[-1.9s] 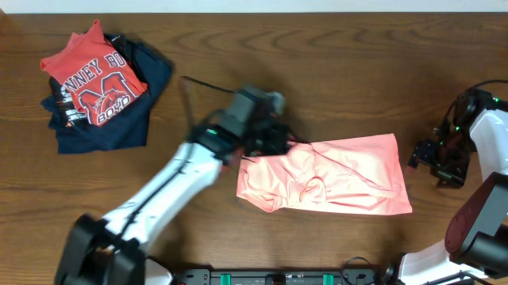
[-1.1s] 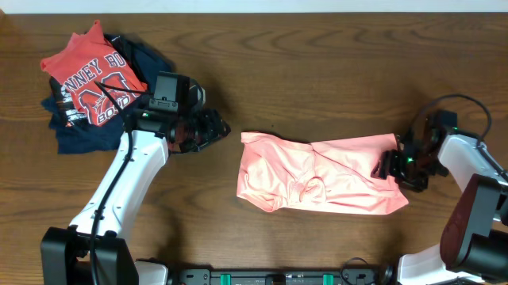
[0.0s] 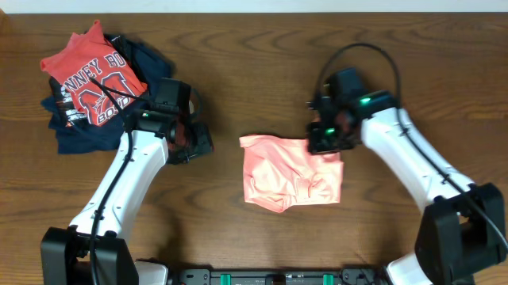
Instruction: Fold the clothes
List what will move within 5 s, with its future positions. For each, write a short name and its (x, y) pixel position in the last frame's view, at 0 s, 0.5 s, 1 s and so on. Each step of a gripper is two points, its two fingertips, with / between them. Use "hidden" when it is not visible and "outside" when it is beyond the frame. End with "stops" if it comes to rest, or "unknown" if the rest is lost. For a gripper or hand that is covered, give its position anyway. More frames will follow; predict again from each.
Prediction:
pink shirt: (291, 172) (270, 179) (259, 182) (263, 180) (262, 179) (255, 185) (247, 192) (241, 199) (242, 198) (249, 198) (242, 176)
robot's left gripper: (192, 151)/(211, 145) (190, 153)/(209, 147) (196, 177)/(207, 174) (224, 183)/(233, 181) (226, 180)/(235, 179) (213, 199)/(232, 196) (179, 187)/(200, 177) (178, 186)/(199, 175) (191, 180)/(223, 166) (207, 198)/(238, 191) (233, 195)/(235, 195)
robot's right gripper: (309, 148)/(309, 148) (261, 161)/(262, 161) (276, 150)/(276, 150) (282, 145)/(282, 145) (283, 142)/(283, 142) (260, 157)/(260, 157) (245, 179)/(246, 178) (236, 218)/(248, 202) (298, 157)/(325, 148) (306, 159)/(334, 151) (307, 159)/(334, 152)

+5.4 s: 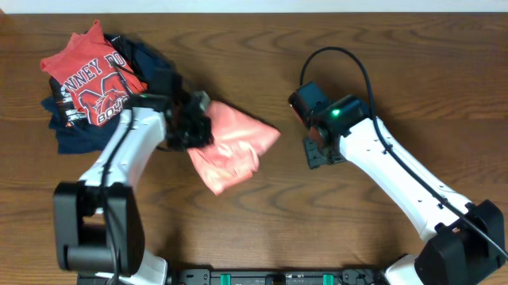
pink shirt: (230, 145) (153, 85) (104, 68) (96, 73) (97, 81) (102, 85) (99, 85) stops
robot's left gripper: (209, 139)/(210, 139) (132, 75)/(134, 75) (59, 61)/(66, 57) (44, 84)/(73, 59) (54, 82)/(86, 57) (102, 125)/(127, 102) (125, 97)/(162, 82) (166, 174)/(206, 167) (151, 183)/(194, 183) (146, 190)/(190, 193) (146, 190)/(190, 193)
robot's right gripper: (318, 157)/(344, 151) (327, 153)/(353, 148) (326, 152)/(353, 148) (326, 152)/(353, 148) (331, 143)/(360, 142) (332, 150)/(359, 149) (331, 126)/(366, 128) (354, 153)/(392, 163) (367, 154)/(409, 156) (370, 195)/(413, 195) (367, 208)/(409, 210)

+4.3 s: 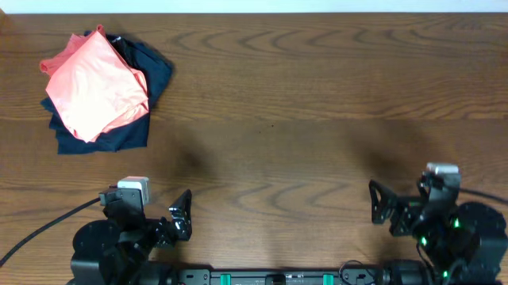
robot's right gripper: (372, 182)/(415, 181) (367, 208)/(410, 209) (367, 208)/(409, 210) (367, 208)/(409, 210) (367, 209)/(409, 210) (367, 209)/(409, 210) (370, 203)/(412, 204) (377, 170)/(427, 158) (366, 163)/(414, 151) (364, 163)/(409, 154) (364, 163)/(409, 154)

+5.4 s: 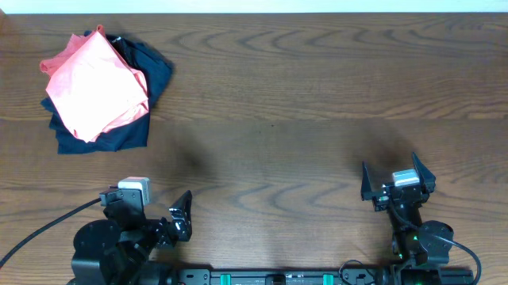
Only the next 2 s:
robot's left gripper: (146, 190)/(190, 193) (134, 188)/(177, 185) (137, 160)/(179, 159) stops

